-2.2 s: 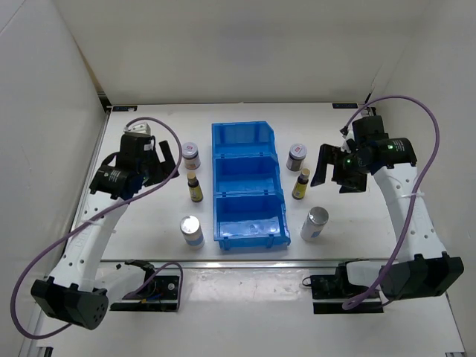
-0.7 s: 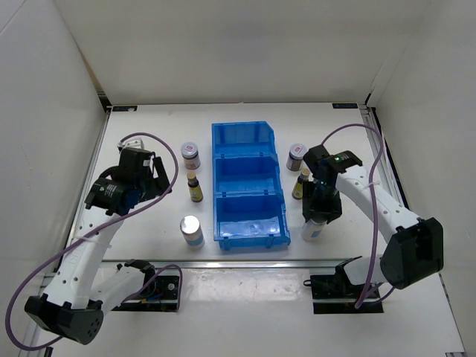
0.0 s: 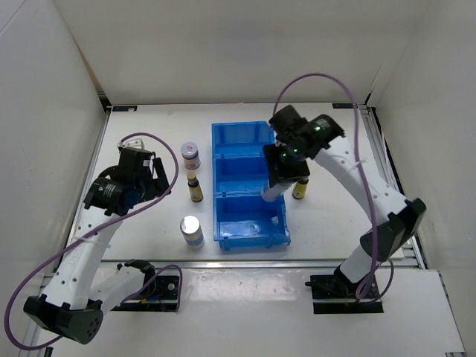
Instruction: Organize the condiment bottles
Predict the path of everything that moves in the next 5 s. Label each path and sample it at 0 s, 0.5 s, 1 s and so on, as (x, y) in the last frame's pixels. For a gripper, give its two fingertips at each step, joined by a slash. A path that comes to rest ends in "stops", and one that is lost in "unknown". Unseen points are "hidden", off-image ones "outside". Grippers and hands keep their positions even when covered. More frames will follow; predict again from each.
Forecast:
silver-capped shaker with blue label: (277, 187) (272, 197) (268, 200) (260, 206) (255, 205) stops
silver-capped shaker with blue label: (192, 231) (192, 231) (192, 231) (192, 231) (192, 231) (192, 231) (192, 231) (192, 231) (186, 233) (197, 222) (219, 204)
robot's left gripper: (136, 194)/(164, 187) (133, 198)/(162, 191) (134, 199)/(163, 191) (146, 200)/(174, 195) (151, 208)/(178, 204) (164, 210)/(191, 207) (184, 215)/(211, 215) (177, 227)/(205, 225) (176, 232)/(196, 230) (188, 181)/(209, 177) (211, 194)/(232, 194)
robot's right gripper: (272, 184)/(290, 181) (268, 203)/(286, 199) (264, 202)/(282, 197) (256, 211)/(273, 206) (247, 204)/(268, 198) (241, 176)/(267, 168) (252, 181)/(279, 172) (262, 190)/(290, 182) (265, 192)/(293, 185) (270, 197)/(298, 189) (277, 193)/(306, 187)

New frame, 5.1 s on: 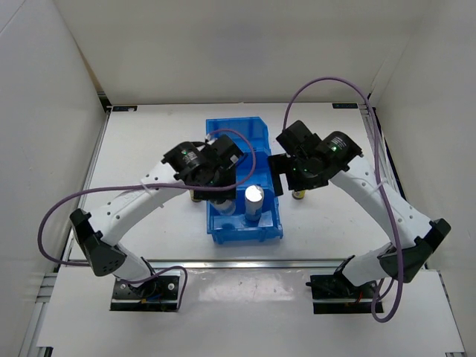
silver-capped shaker with blue label: (222, 202) (215, 214) (213, 219) stops
small yellow-label bottle: (300, 184) (300, 184) (301, 184) (301, 183) (294, 177) (271, 159) (260, 168) stops
robot's left gripper: (210, 198)/(231, 198) (203, 220)/(224, 221) (208, 197)/(236, 198) (193, 158)/(223, 154) (173, 157)/(202, 152) (152, 174)/(180, 168) (154, 175)/(181, 170) (160, 178)/(187, 172) (166, 178)/(192, 173) (181, 179)/(199, 176) (188, 170)/(197, 168)
robot's right gripper: (278, 192)/(307, 187) (295, 184)/(325, 183) (289, 182)/(317, 181) (302, 178)/(310, 178) (303, 163)/(311, 163) (277, 144)/(286, 143) (259, 160)/(267, 159) (254, 165)/(265, 163) (253, 156)/(278, 151) (265, 152)/(293, 147) (275, 154)/(302, 150)

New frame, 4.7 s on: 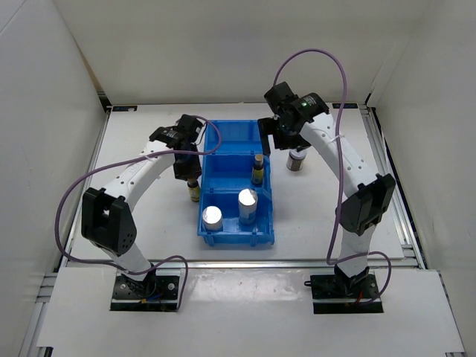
small yellow-label bottle: (194, 187) (201, 175) (213, 167) (216, 173) (214, 180) (213, 182) (213, 182) (214, 182) (214, 181) (216, 177) (219, 175)
robot's left gripper: (187, 179)/(196, 177) (184, 145)/(193, 143) (206, 150)/(215, 148) (208, 163)/(221, 162) (204, 161)/(229, 158) (193, 174)/(218, 170) (193, 189)/(211, 186) (199, 185)/(211, 183) (202, 183)/(210, 182) (206, 171)/(215, 169) (209, 165)/(218, 164)
robot's right gripper: (269, 154)/(297, 150) (279, 154)/(307, 150) (283, 154)/(312, 151) (291, 154)/(320, 152) (295, 157)/(323, 156) (291, 158)/(318, 158) (290, 161)/(317, 161) stops

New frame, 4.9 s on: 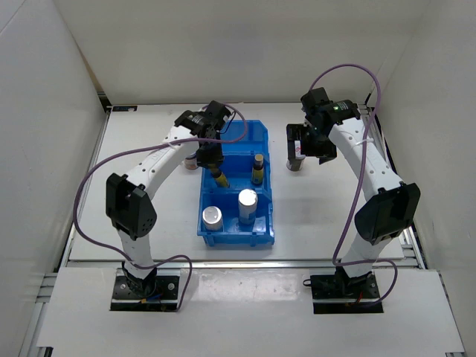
white-lidded spice jar: (296, 157) (296, 157) (296, 157) (296, 157) (296, 157) (299, 155) (273, 139) (252, 139) stops
robot's left gripper: (208, 167)/(217, 166) (210, 164)/(219, 164) (208, 159)/(228, 161) (201, 135)/(227, 133) (163, 155)/(190, 152) (162, 158)/(189, 154) (161, 164)/(187, 161) (156, 164)/(183, 161) (157, 161)/(183, 158) (164, 152)/(189, 147) (176, 159)/(198, 156)
robot's right gripper: (292, 162)/(319, 162) (293, 163)/(320, 163) (294, 163)/(321, 163) (293, 151)/(319, 153) (289, 153)/(311, 154) (293, 153)/(309, 154) (278, 121)/(294, 122) (245, 142)/(260, 140) (244, 142)/(266, 139) (262, 114)/(288, 111) (274, 128)/(301, 124)

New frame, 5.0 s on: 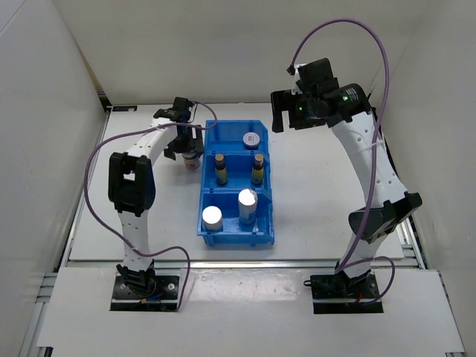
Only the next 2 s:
white-lidded spice jar: (190, 155) (189, 145) (211, 124) (222, 141) (225, 142)
robot's left gripper: (176, 159)/(198, 156) (176, 143)/(193, 141) (202, 124)/(220, 123) (215, 147)/(231, 147) (213, 129)/(235, 129)
robot's right gripper: (274, 128)/(301, 124) (276, 132)/(304, 128) (282, 134)/(311, 129) (293, 141)/(323, 137) (298, 146)/(329, 142)

